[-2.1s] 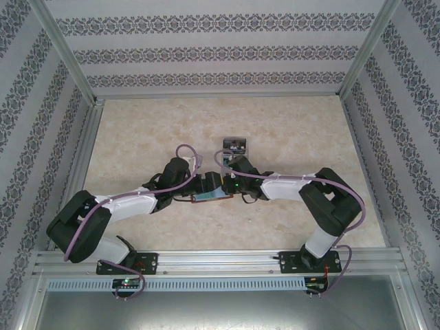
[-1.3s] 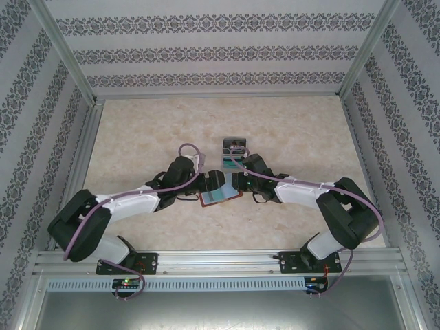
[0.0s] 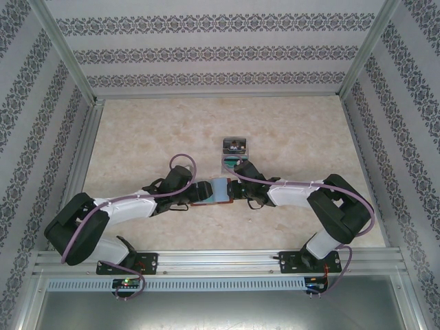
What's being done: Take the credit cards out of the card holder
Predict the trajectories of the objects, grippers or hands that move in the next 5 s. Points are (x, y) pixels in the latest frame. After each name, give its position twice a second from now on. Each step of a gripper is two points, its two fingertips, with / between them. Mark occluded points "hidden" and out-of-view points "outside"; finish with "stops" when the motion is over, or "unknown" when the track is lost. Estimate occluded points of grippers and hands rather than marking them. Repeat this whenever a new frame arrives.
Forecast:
teal credit card: (207, 191) (208, 190) (211, 189) (219, 188) (222, 189) (221, 190) (220, 190) (219, 190) (218, 186) (222, 173) (225, 160)
robot's left gripper: (197, 194)/(212, 189) (200, 194)/(214, 190) (203, 194)/(220, 189) (205, 193)/(222, 188) (197, 187)/(212, 183) (207, 191)/(213, 189) (213, 191)/(217, 189) (217, 189)/(218, 189) (211, 189)/(211, 188) (201, 187)/(202, 187) (207, 164)/(207, 164)
robot's right gripper: (228, 189)/(233, 189) (228, 189)/(233, 189) (229, 189)/(233, 189) (229, 189)/(233, 189) (233, 182)/(238, 182) (228, 186)/(229, 186) (226, 187)/(227, 187) (226, 187)/(227, 187) (226, 187)/(226, 187) (227, 186)/(230, 185) (247, 168)/(267, 167)

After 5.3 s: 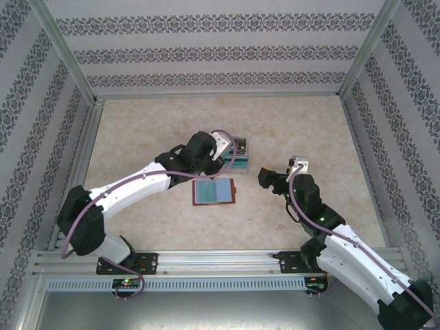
teal credit card: (228, 153) hidden hidden hidden hidden hidden (235, 163) stops
robot's left gripper: (221, 157)/(221, 157) (235, 167)/(235, 168) (235, 163)/(235, 163) (238, 164)/(238, 165) (238, 158)/(238, 165) (236, 154)/(238, 164) (208, 152)/(224, 167) (187, 185)/(205, 187) (197, 191)/(209, 189) (200, 194)/(210, 191) (205, 193)/(216, 190)
robot's right gripper: (262, 168)/(285, 170) (265, 168)/(286, 171) (264, 169)/(286, 172) (265, 169)/(287, 172) (265, 169)/(286, 173) (265, 170)/(286, 173) (254, 177)/(266, 178) (228, 184)/(231, 183) (226, 188)/(228, 187) stops

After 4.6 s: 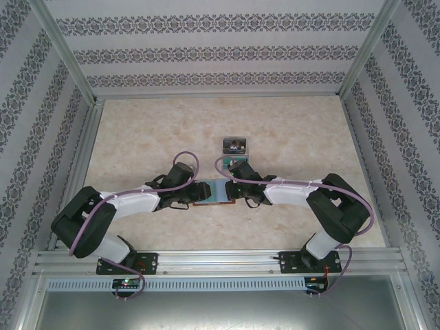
robot's left gripper: (200, 194)/(211, 191) (207, 193)/(218, 190) (221, 186)/(232, 184) (221, 187)/(232, 185) (207, 192)/(218, 189) (204, 192)/(215, 190) (199, 187)/(202, 185) (196, 194)/(200, 193) stops
robot's right gripper: (227, 189)/(228, 188) (226, 188)/(228, 188) (238, 184)/(240, 184) (237, 182)/(240, 182) (224, 189)/(226, 188) (224, 188)/(227, 187) (211, 186)/(216, 185) (207, 190)/(212, 190) (206, 191)/(211, 191) (208, 191)/(208, 191) (219, 188)/(219, 188)

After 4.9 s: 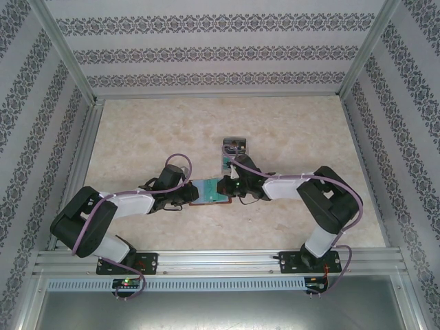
teal credit card: (210, 190) (221, 180) (225, 168) hidden hidden hidden hidden (235, 164) stops
robot's left gripper: (197, 193)/(199, 193) (195, 193)/(198, 192) (184, 181)/(200, 179) (179, 186)/(195, 185) (177, 188)/(194, 187) (177, 188)/(194, 187) (177, 188)/(194, 187) (177, 189)/(195, 188) (186, 191)/(197, 188) (198, 192)/(204, 189) (202, 192)/(205, 191)
robot's right gripper: (216, 190)/(216, 190) (226, 181)/(226, 181) (229, 165)/(229, 165) (234, 166)/(234, 166) (236, 161)/(236, 161) (236, 163)/(236, 162) (234, 163)/(234, 158) (232, 155)/(235, 148) (223, 166)/(228, 163) (222, 181)/(223, 180) (222, 186)/(222, 186)

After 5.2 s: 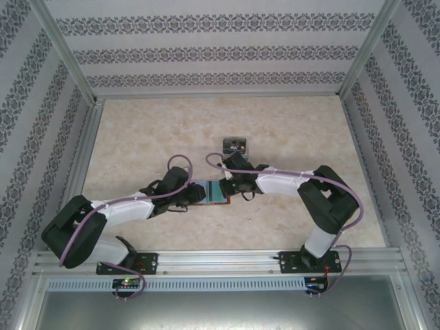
teal card with black stripe: (216, 191) (216, 191) (215, 192) (215, 191) (210, 189) (202, 184) (204, 167) (225, 152) (236, 160) stops
robot's left gripper: (203, 194)/(207, 192) (209, 193)/(212, 191) (207, 194)/(211, 192) (211, 193)/(211, 193) (205, 189)/(205, 189) (196, 186)/(197, 186) (199, 170)/(199, 170) (219, 154)/(219, 155) (232, 159)/(232, 159) (236, 160)/(236, 161) (235, 161)/(235, 161)
robot's right gripper: (222, 188)/(222, 188) (222, 189)/(222, 189) (222, 189)/(222, 189) (222, 189)/(222, 189) (222, 189)/(222, 189) (223, 188)/(224, 188) (239, 172)/(256, 167) (269, 166)/(291, 167) stops

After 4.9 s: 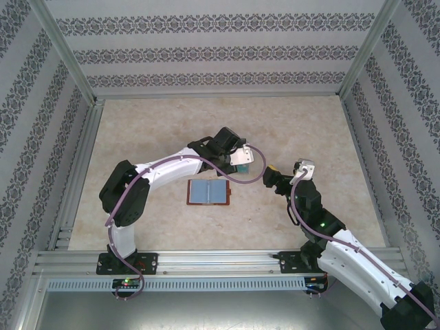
robot's left gripper: (235, 161)/(235, 161) (234, 160)/(235, 165) (231, 155)/(232, 162) (231, 147)/(235, 158) (202, 140)/(222, 156) (174, 168)/(198, 172) (151, 179)/(176, 176) (134, 180)/(160, 173) (123, 169)/(150, 163) (110, 162)/(134, 155) (113, 159)/(136, 152)
robot's right gripper: (269, 166)/(291, 169) (269, 166)/(291, 169) (268, 167)/(291, 169) (267, 167)/(289, 170) (261, 171)/(284, 173) (257, 171)/(279, 172) (260, 169)/(283, 171) (271, 163)/(297, 164) (281, 156)/(308, 159) (286, 153)/(311, 154) (292, 152)/(316, 154)

